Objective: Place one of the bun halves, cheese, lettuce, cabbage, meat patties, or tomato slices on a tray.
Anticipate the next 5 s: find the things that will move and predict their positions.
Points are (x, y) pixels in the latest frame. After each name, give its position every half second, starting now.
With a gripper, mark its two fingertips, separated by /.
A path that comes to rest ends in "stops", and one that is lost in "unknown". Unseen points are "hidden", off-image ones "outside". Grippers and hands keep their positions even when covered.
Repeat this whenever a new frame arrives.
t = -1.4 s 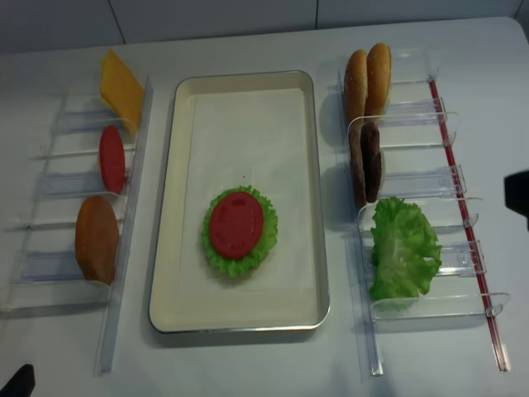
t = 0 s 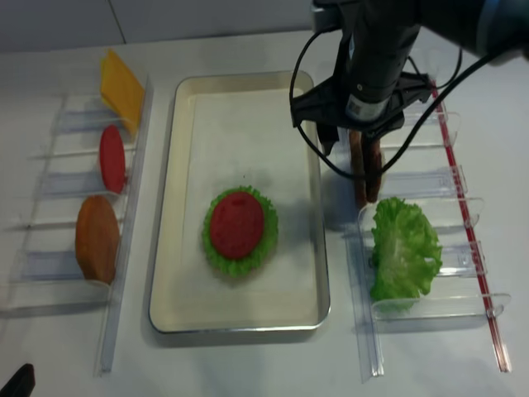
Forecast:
brown meat patty: (358, 165) (358, 165) (359, 165) (361, 165) (357, 153) (324, 137) (253, 168) (217, 199) (224, 207) (230, 216) (232, 217)
right gripper: (326, 156)/(361, 154) (329, 164)/(363, 161) (338, 168)/(364, 166) (350, 171)/(366, 170) (351, 159)/(363, 159) (319, 142)/(331, 144) (251, 164)/(260, 170) (219, 190)/(227, 198) (225, 198)/(233, 206) (232, 206)/(239, 215) (233, 207)/(240, 217)

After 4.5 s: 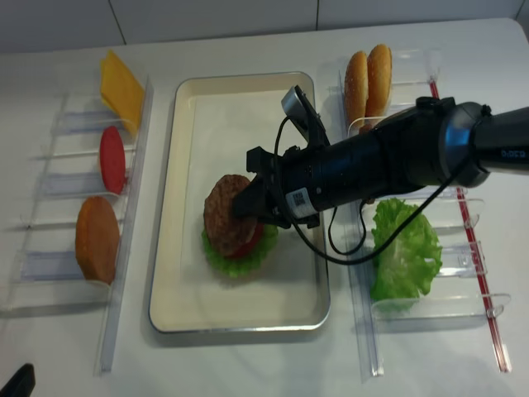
right gripper: (232, 207)/(239, 215) (233, 207)/(240, 217) (234, 208)/(241, 219) (237, 207)/(247, 220) (240, 206)/(252, 220) (249, 199)/(266, 212) (280, 187)/(305, 190) (335, 153)/(366, 149) (367, 121)/(400, 118) outside outside

